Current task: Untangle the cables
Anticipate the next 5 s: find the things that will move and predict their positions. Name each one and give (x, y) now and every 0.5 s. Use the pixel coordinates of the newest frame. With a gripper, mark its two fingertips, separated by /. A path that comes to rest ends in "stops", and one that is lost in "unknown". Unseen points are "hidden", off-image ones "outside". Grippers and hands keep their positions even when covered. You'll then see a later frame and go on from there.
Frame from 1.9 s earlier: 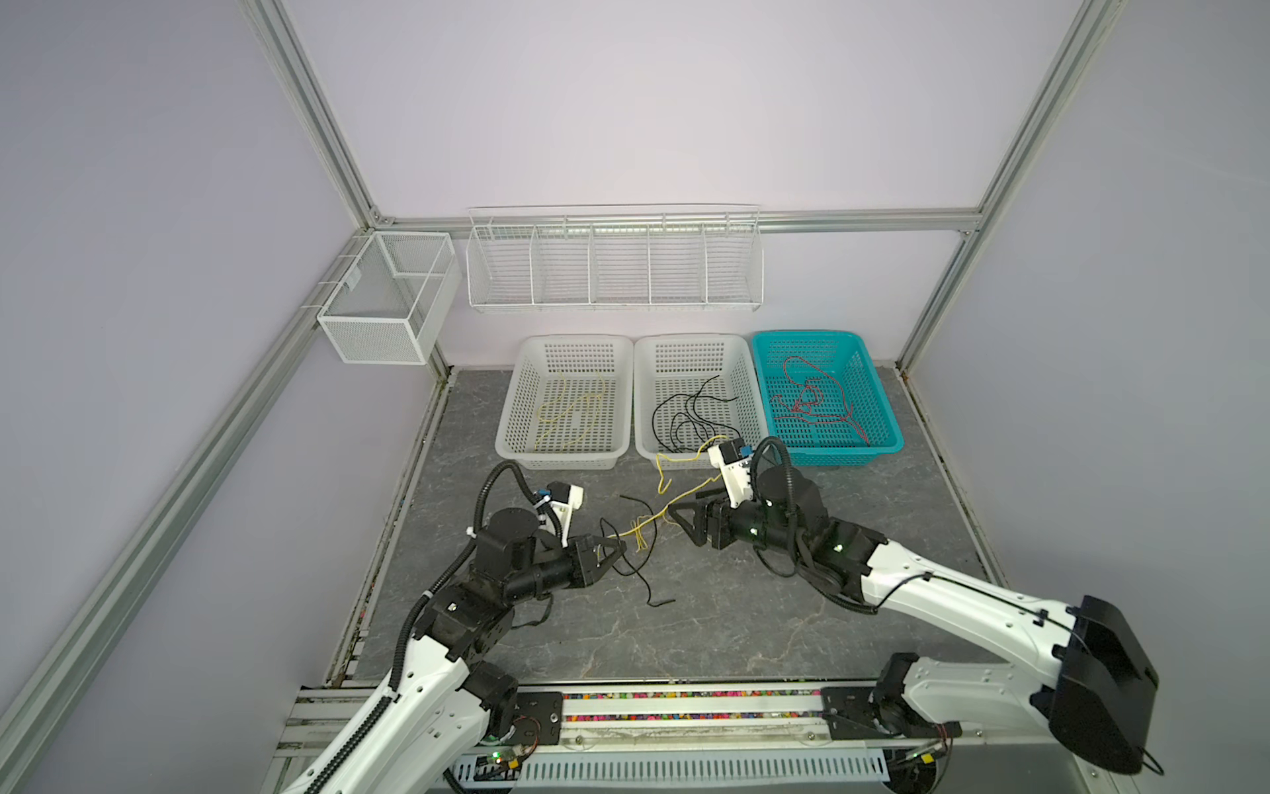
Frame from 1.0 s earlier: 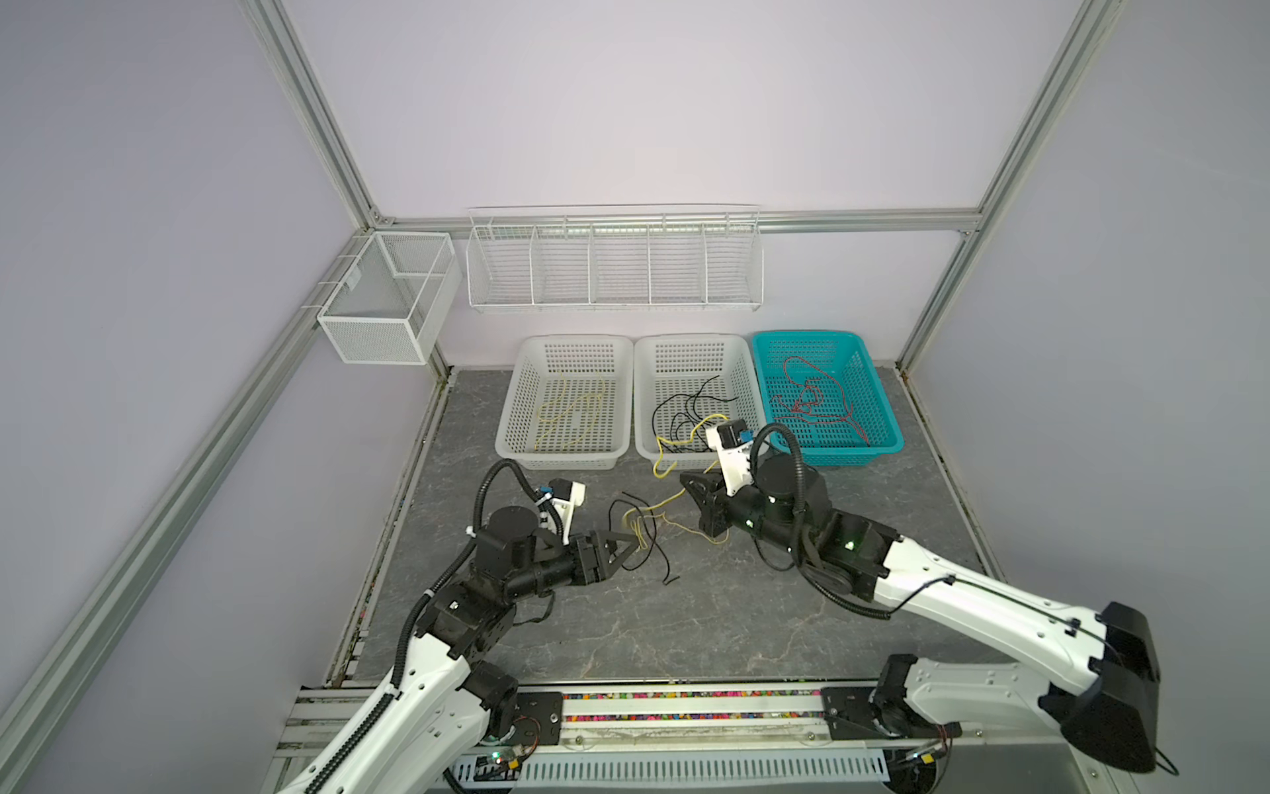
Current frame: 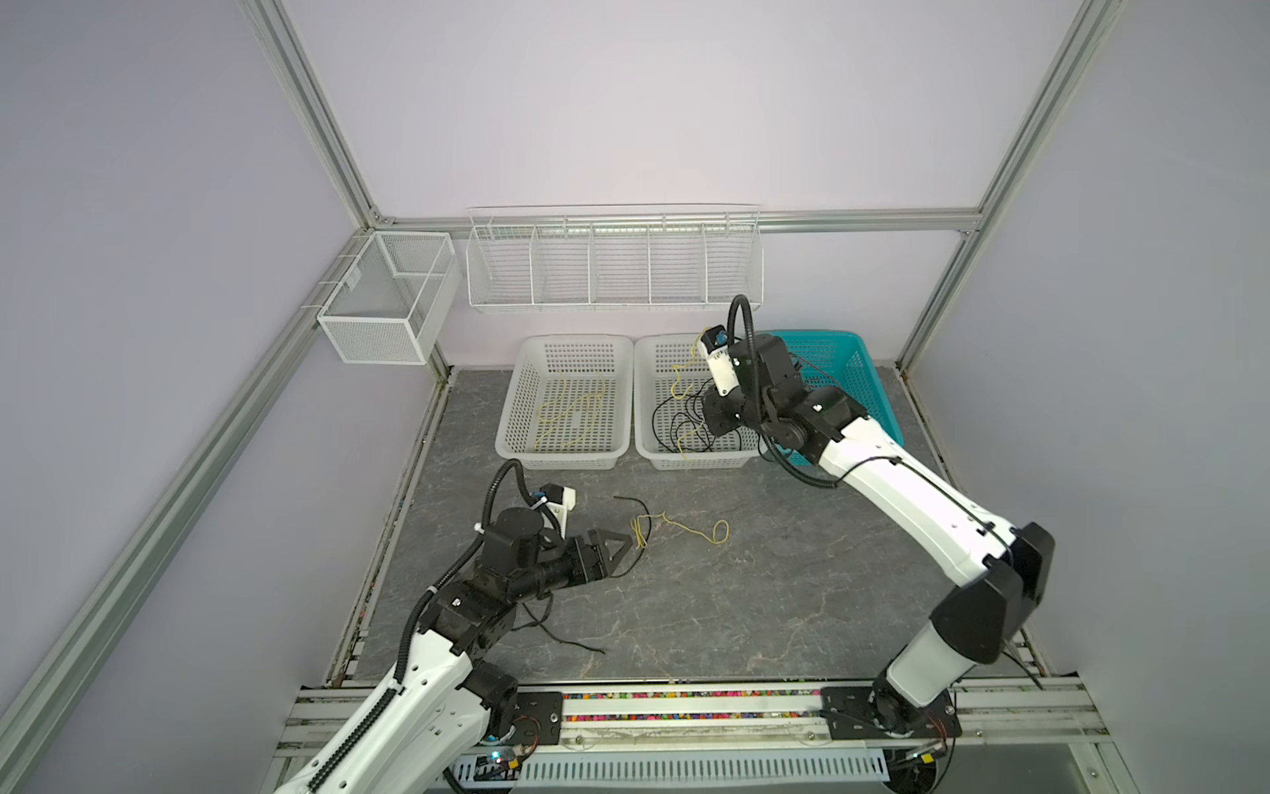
yellow cable: (681, 389) (665, 371) (608, 382) (591, 405) stops
yellow cable: (681, 530) (681, 530) (681, 530) (681, 530) (681, 530) (681, 530) (681, 530) (681, 530) (681, 530) (611, 475) (552, 419)
robot's left gripper: (599, 550)/(630, 541) (586, 551)/(620, 539) (580, 552)/(614, 540) (578, 553)/(613, 542) (578, 553)/(613, 542) (574, 557)/(610, 543) (557, 567)/(593, 547) (548, 572)/(585, 551) stops
robot's right gripper: (707, 396)/(709, 395) (683, 374)/(685, 374) (624, 376)/(625, 375) (593, 399)/(600, 395) (591, 417)/(612, 403) (642, 460)/(669, 439) (629, 537)/(653, 518) (629, 536)/(643, 527) (636, 532)/(638, 531) (609, 476)/(611, 474) (556, 424)/(557, 423)

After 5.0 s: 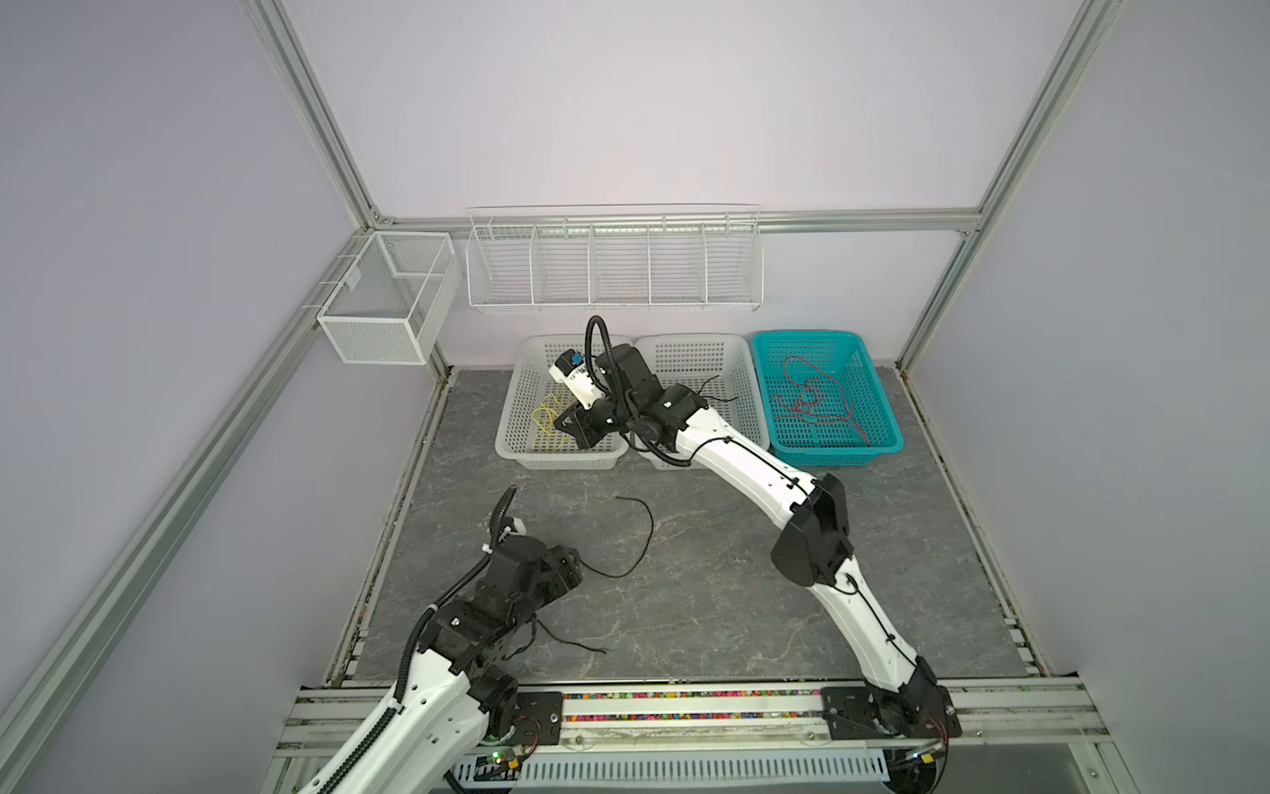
yellow cable: (552, 419) (542, 449) (540, 454) (540, 455) (540, 455) (540, 455) (540, 455) hidden hidden hidden hidden
black cable: (591, 576) (591, 576) (591, 576) (591, 576) (602, 556) (612, 536) (623, 516) (648, 494) (665, 493) (668, 469) (669, 423)
robot's left gripper: (539, 576)/(576, 555) (540, 582)/(577, 559) (527, 623)/(563, 593) (521, 651)/(547, 622) (541, 634)/(545, 630) (562, 607)/(565, 605) (586, 525)/(589, 524) (633, 479)/(635, 479) (643, 474)/(644, 474) (643, 485)/(644, 485) (621, 492)/(651, 499)
robot's right gripper: (556, 424)/(557, 423) (567, 445)/(585, 432) (641, 449)/(665, 425) (666, 472)/(691, 446) (726, 476)/(756, 447) (775, 505)/(823, 473) (786, 525)/(828, 498) (702, 533)/(734, 498) (673, 477)/(704, 442) (676, 442)/(699, 421) (710, 370)/(712, 369)

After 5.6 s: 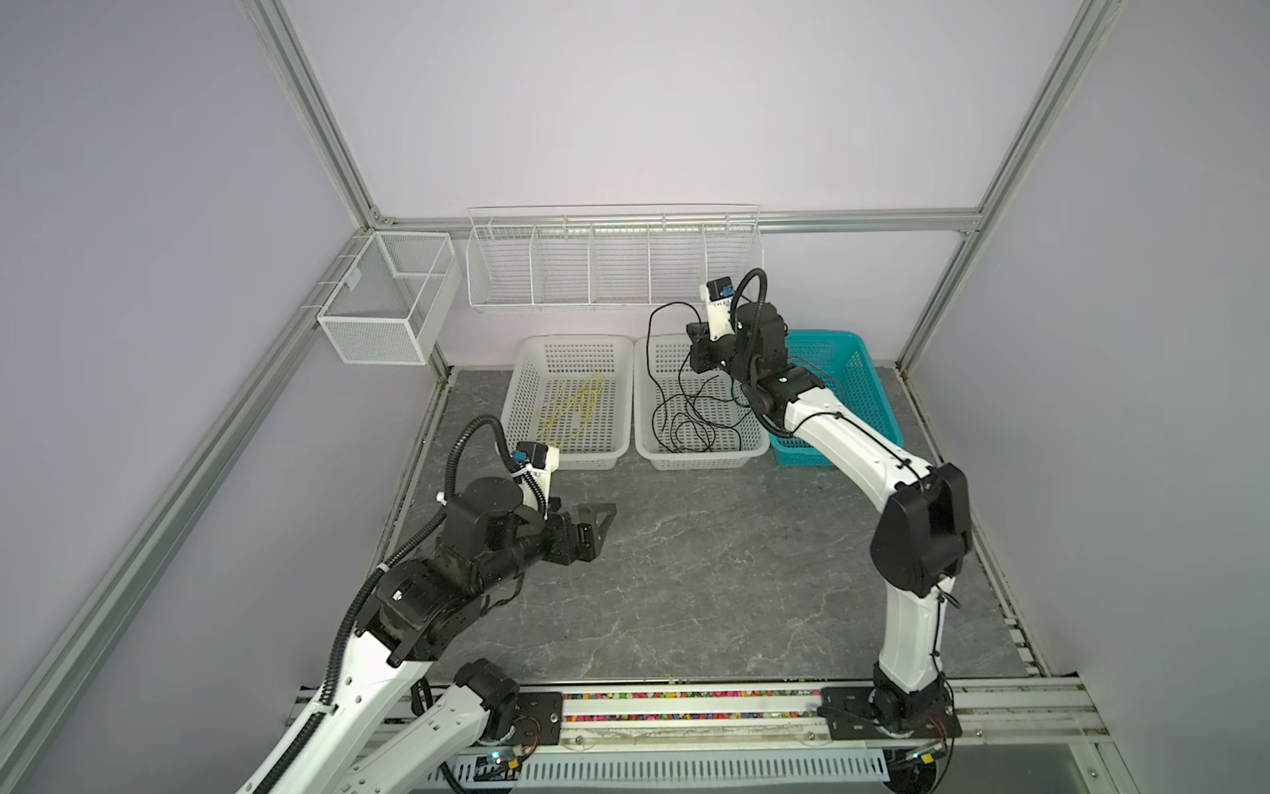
black cable: (671, 367) (679, 381) (679, 389) stops
robot's left gripper: (561, 501)/(614, 509) (547, 512)/(602, 516) (537, 520)/(590, 513) (525, 541)/(560, 511) (513, 523)/(543, 496) (516, 490)/(536, 475) (524, 479)/(533, 473) (529, 474)/(532, 472) (528, 479)/(544, 469) (525, 494)/(546, 482) (526, 484)/(535, 479)
robot's right gripper: (687, 327)/(689, 326) (691, 346)/(693, 346) (697, 378)/(720, 377) (728, 394)/(762, 389) (758, 465)/(792, 450) (781, 495)/(814, 475) (790, 504)/(821, 480) stops

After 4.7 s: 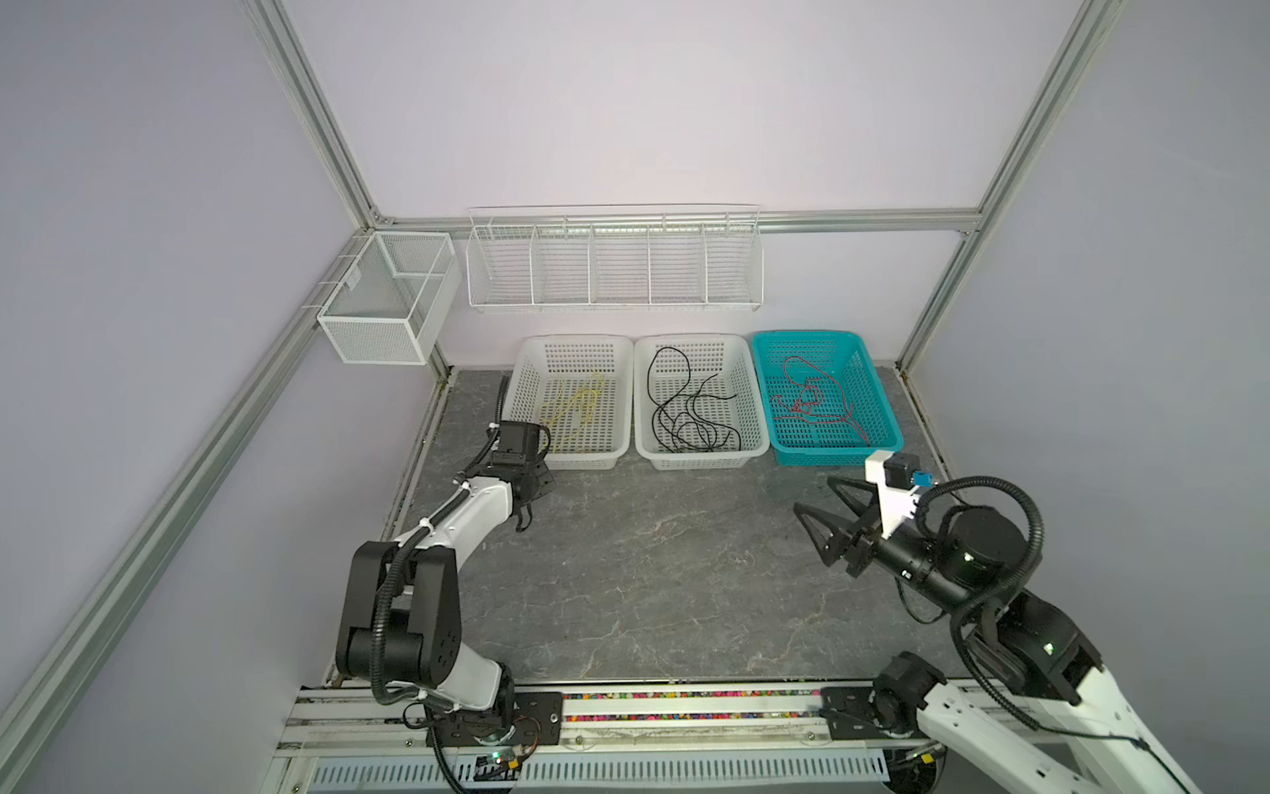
yellow cable: (540, 455) (544, 453) (548, 449) (556, 446) (583, 449) (557, 406) stops
robot's left gripper: (522, 489)/(539, 480) (530, 480)/(533, 479) (534, 482)/(536, 481) (542, 472)/(544, 471) (545, 457)/(548, 456) (533, 407)/(536, 406) (538, 402)/(546, 401) (509, 400)/(564, 389) (496, 477)/(550, 464) (477, 488)/(531, 474) (461, 486)/(512, 468)
robot's right gripper: (794, 505)/(825, 480) (793, 505)/(825, 481) (794, 506)/(826, 481) (794, 506)/(826, 481) (793, 507)/(825, 482) (791, 509)/(822, 483) (788, 508)/(819, 483) (792, 490)/(835, 474) (828, 465)/(881, 467) (856, 482)/(905, 490) (836, 476)/(879, 481)

